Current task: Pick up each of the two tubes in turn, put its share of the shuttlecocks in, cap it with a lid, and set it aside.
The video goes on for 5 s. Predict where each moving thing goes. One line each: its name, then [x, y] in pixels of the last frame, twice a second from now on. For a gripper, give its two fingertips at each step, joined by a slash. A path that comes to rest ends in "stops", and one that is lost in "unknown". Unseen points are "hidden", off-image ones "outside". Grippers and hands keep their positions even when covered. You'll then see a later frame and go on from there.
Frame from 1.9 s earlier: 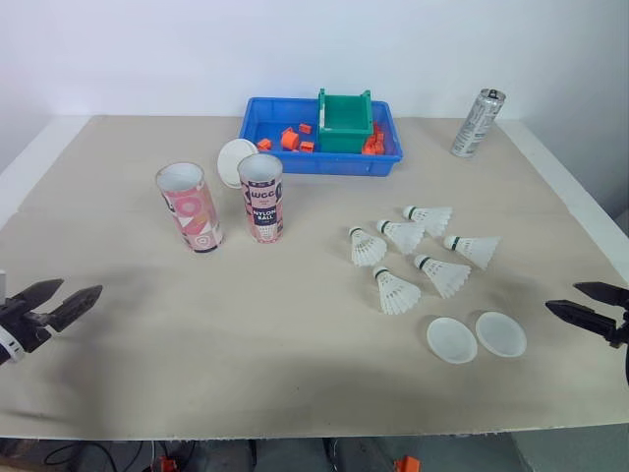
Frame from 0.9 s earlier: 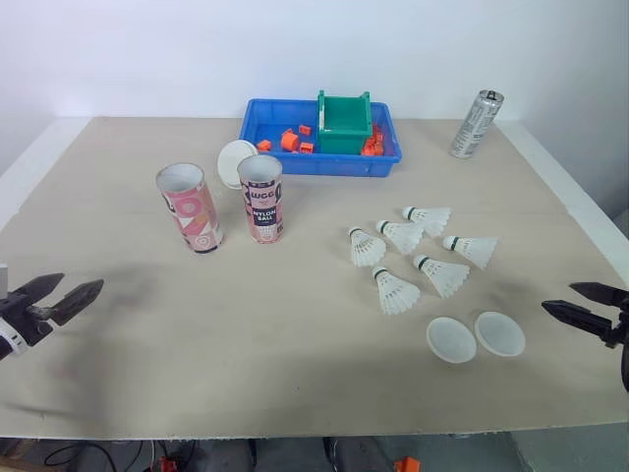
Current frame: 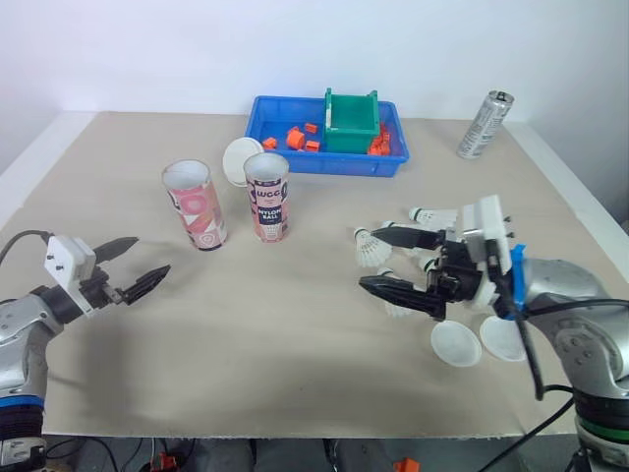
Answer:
pink patterned tube: [197, 206] [200, 205] [204, 204] [207, 204] [210, 206] [211, 248] [222, 278] [236, 287] [234, 289] stops
left gripper: [139, 238]/[170, 265] [163, 226]/[191, 248] [180, 220]/[208, 240] [196, 214]/[226, 233] [210, 212]/[239, 231] [210, 255]/[219, 281] [217, 287]/[215, 317] [228, 297]/[224, 327] [225, 300]/[221, 331] stops
right gripper: [371, 232]/[359, 281] [348, 250]/[334, 298] [347, 254]/[332, 302] [347, 258]/[330, 307] [348, 263]/[330, 312] [373, 289]/[355, 338] [398, 309]/[375, 354] [410, 311]/[377, 343] [408, 299]/[370, 320] [407, 294]/[377, 301] [393, 292]/[382, 294]

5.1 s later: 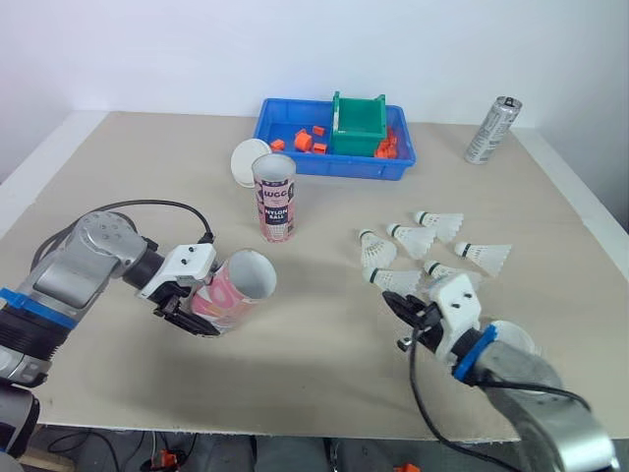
pink patterned tube: [232, 291] [246, 287] [247, 285] [249, 286] [246, 286] [246, 287] [245, 287] [247, 287] stops
white shuttlecock: [393, 281] [320, 258] [274, 264] hidden hidden hidden hidden hidden hidden hidden hidden
white shuttlecock: [375, 250] [381, 251] hidden [384, 252] [381, 251] [379, 249] [367, 242] [341, 237] [303, 240] [281, 259] hidden
white shuttlecock: [452, 279] hidden [460, 282] [461, 282] [459, 281] [460, 281] [460, 281] [461, 282] [465, 284] stops
translucent white lid: [459, 347] [465, 348] [465, 348] [465, 347] [463, 346] hidden hidden hidden [471, 353] stops
left gripper: [223, 302]/[219, 333] [234, 295]/[229, 325] [236, 293]/[231, 323] [237, 293]/[232, 323] [235, 294]/[230, 324] [234, 295]/[230, 325] [234, 296]/[229, 326] [235, 296]/[230, 326] stops
right gripper: [390, 292]/[382, 293] [326, 272]/[322, 277] [287, 261]/[285, 279] [339, 229]/[329, 261] [378, 247]/[354, 264] [369, 253]/[349, 265] [360, 250]/[350, 253] [346, 247]/[341, 249] [316, 251]/[313, 256] [299, 270]/[297, 276] [287, 251]/[292, 296]

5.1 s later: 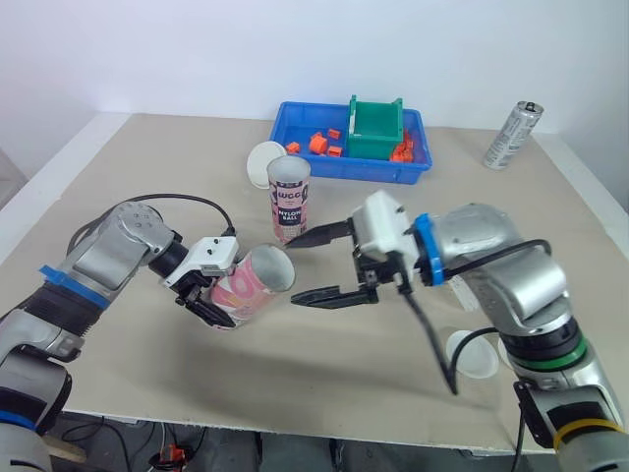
pink patterned tube: [252, 286] [252, 287] [254, 287] [255, 288] [255, 288] [255, 288] [261, 288] [262, 287] stops
white shuttlecock: [468, 286] [472, 287] [474, 289] [477, 290] [474, 288] [462, 276] [322, 255] [286, 263] [293, 257] [287, 264] [282, 270]
translucent white lid: [473, 354] [476, 358] [478, 358] [481, 360] [480, 360] [480, 359] [487, 364] stops
left gripper: [240, 296]/[235, 325] [242, 297]/[237, 327] [244, 297]/[240, 328] [246, 298]/[242, 328] [246, 298]/[241, 328] [246, 298]/[241, 328] [252, 297]/[247, 326] stops
right gripper: [285, 245]/[291, 300] [433, 243]/[407, 267] [498, 282]/[468, 301] [492, 302]/[464, 316] [479, 296]/[452, 303] [459, 285]/[452, 287] [327, 270]/[324, 274] [286, 252]/[296, 284] [309, 245]/[310, 252] [306, 249]/[313, 278] [304, 254]/[317, 304]

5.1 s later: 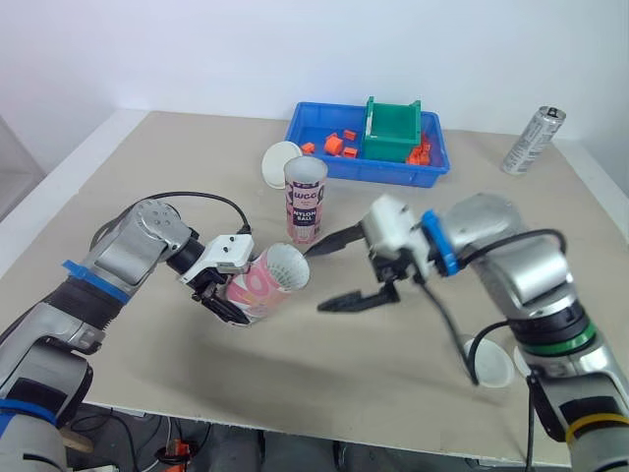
pink patterned tube: [266, 284] [266, 284] [269, 281] [270, 279] [279, 275] [301, 277] [313, 294] [322, 292] [331, 290] [337, 289] [336, 288]
white shuttlecock: [281, 271] [280, 271] [282, 269] [283, 267] [291, 261] [308, 257] [316, 276] [325, 275] [334, 275] [340, 274] [339, 272]
translucent white lid: [487, 364] [487, 364] [487, 364] [487, 364] [486, 364] [483, 364] [482, 362] [480, 361] [479, 360] [474, 356] [463, 346]
left gripper: [255, 293]/[250, 323] [255, 293]/[250, 322] [257, 289]/[253, 318] [258, 288]/[254, 317] [270, 285]/[267, 316] [301, 289]/[302, 322] [320, 305]/[322, 337] [328, 302]/[332, 333] [337, 300]/[341, 330] [342, 298]/[346, 327] [340, 297]/[345, 327]
right gripper: [304, 255]/[317, 308] [309, 249]/[312, 270] [286, 268]/[289, 273] [277, 267]/[280, 273] [311, 260]/[314, 266] [394, 264]/[395, 269] [421, 288]/[423, 298] [440, 297]/[445, 317] [459, 305]/[467, 336] [466, 314]/[474, 344] [448, 322]/[451, 329]

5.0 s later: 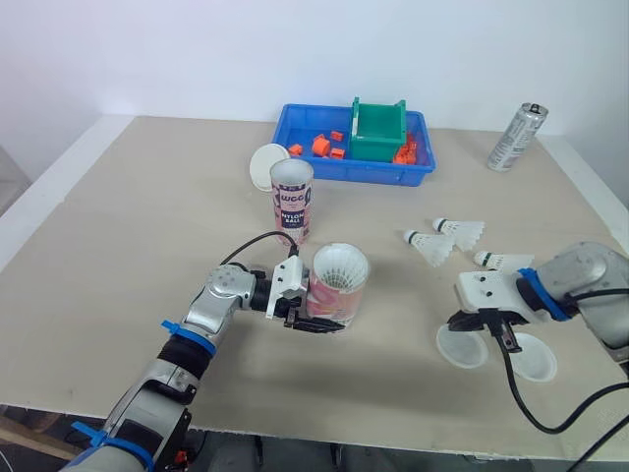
translucent white lid: [462, 345] [426, 295] [358, 260] [344, 252] [348, 262] [349, 265] [350, 265] [347, 265] [341, 265] stops
right gripper: [447, 323]/[449, 328] [416, 268]/[416, 274] [341, 230]/[343, 237] [323, 225]/[326, 231] [327, 242]/[330, 247] [328, 244]/[331, 250] [329, 243]/[332, 249] [323, 237]/[334, 256] [307, 225]/[338, 276] [320, 213]/[335, 246] [334, 264]/[337, 270]

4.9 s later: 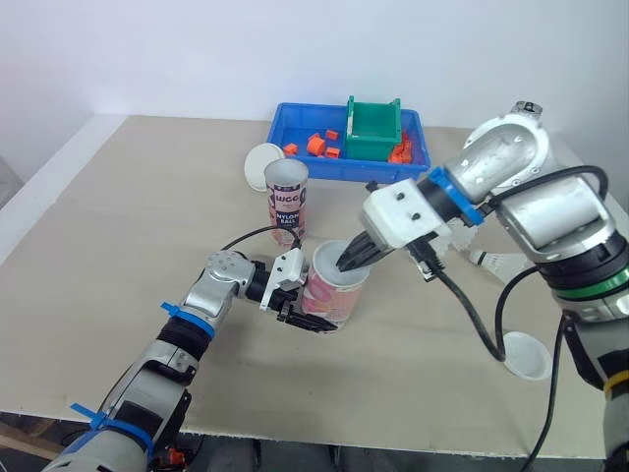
pink patterned tube: [334, 288] [328, 286] [335, 291] [320, 289] [322, 299] [321, 297] [320, 296] [341, 272] [479, 205] [607, 203] [619, 243]
translucent white lid: [341, 264] [334, 262] [342, 267] [322, 265] [325, 277] [324, 276] [323, 274] [348, 248] [417, 187] hidden hidden
left gripper: [335, 298]/[337, 327] [329, 297]/[331, 326] [337, 302]/[339, 332] [325, 295]/[329, 334] [310, 292]/[304, 341] [287, 279]/[285, 329] [264, 266]/[267, 316] [274, 245]/[278, 297] [341, 229]/[347, 278] [388, 223]/[402, 267] [394, 225]/[408, 268]
right gripper: [336, 265]/[340, 270] [323, 263]/[327, 268] [387, 208]/[386, 259] [389, 270]/[372, 312] [356, 289]/[342, 334] [340, 288]/[325, 330] [323, 287]/[308, 325] [332, 267]/[317, 299] [465, 199]/[448, 220] [593, 188]/[577, 203] [606, 227]/[590, 245]

